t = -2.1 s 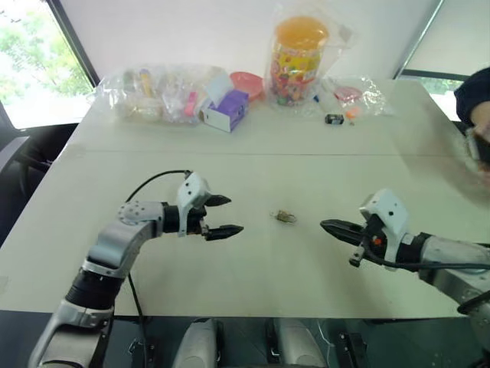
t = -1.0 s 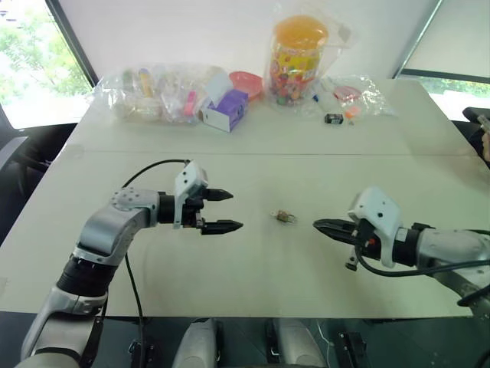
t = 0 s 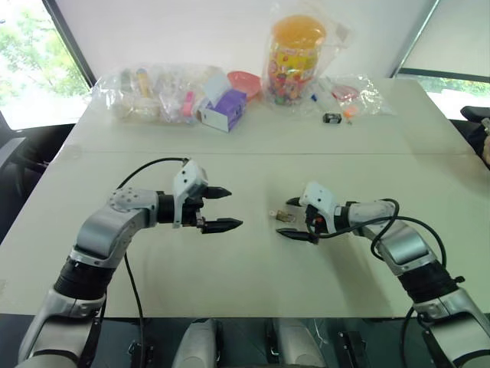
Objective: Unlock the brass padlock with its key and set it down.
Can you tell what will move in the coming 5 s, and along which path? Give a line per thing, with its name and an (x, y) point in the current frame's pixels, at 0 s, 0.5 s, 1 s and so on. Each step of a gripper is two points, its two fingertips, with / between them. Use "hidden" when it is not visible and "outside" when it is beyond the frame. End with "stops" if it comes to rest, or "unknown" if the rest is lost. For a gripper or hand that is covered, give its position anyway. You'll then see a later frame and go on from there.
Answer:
brass padlock with key: (285, 217) (282, 214) (275, 205) (267, 198) (268, 199) (269, 201) (269, 200) (269, 200) stops
left gripper: (232, 193)/(243, 222) (231, 191)/(243, 218) (243, 184)/(254, 209) (250, 186)/(260, 207) (253, 186)/(261, 203) (254, 187)/(260, 199) (253, 192)/(257, 197) (252, 190)/(260, 201) (256, 197)/(258, 199) (260, 198)/(261, 199) (263, 193)/(263, 197)
right gripper: (286, 202)/(276, 230) (277, 206)/(273, 220) (268, 197)/(267, 209) (259, 189)/(259, 203) stops

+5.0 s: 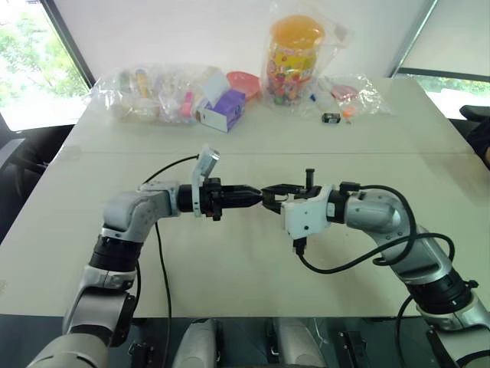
left gripper: (263, 193)/(263, 197) (273, 197)/(278, 210) (269, 195)/(276, 206) (264, 193)/(271, 203) (262, 194)/(268, 202) (263, 199)/(266, 203) (263, 200)/(266, 204) (262, 199)/(266, 203) (262, 197)/(265, 201) (261, 195)/(264, 199) (262, 193)/(265, 197)
right gripper: (261, 189)/(262, 203) (260, 193)/(260, 208) (260, 193)/(260, 208) (259, 194)/(259, 208) (259, 194)/(259, 209) (258, 195)/(259, 209) (260, 191)/(260, 212) (265, 185)/(266, 211) (269, 189)/(269, 203) (273, 192)/(273, 195) (276, 196)/(277, 200)

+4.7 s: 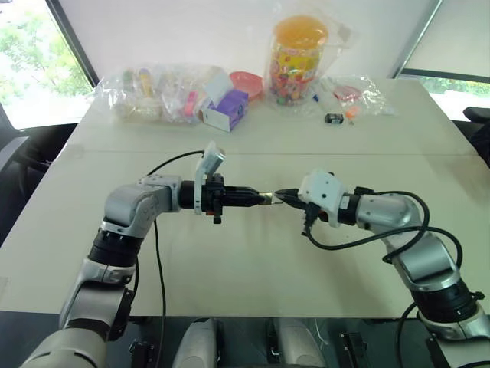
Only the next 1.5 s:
brass padlock with key: (269, 199) (269, 196) (277, 212) (270, 215)
left gripper: (262, 195)/(265, 199) (262, 192)/(266, 196) (271, 208)/(274, 212) (256, 203)/(268, 221)
right gripper: (275, 192)/(275, 195) (277, 199)/(278, 204) (309, 215)/(308, 219) (311, 215)/(310, 218)

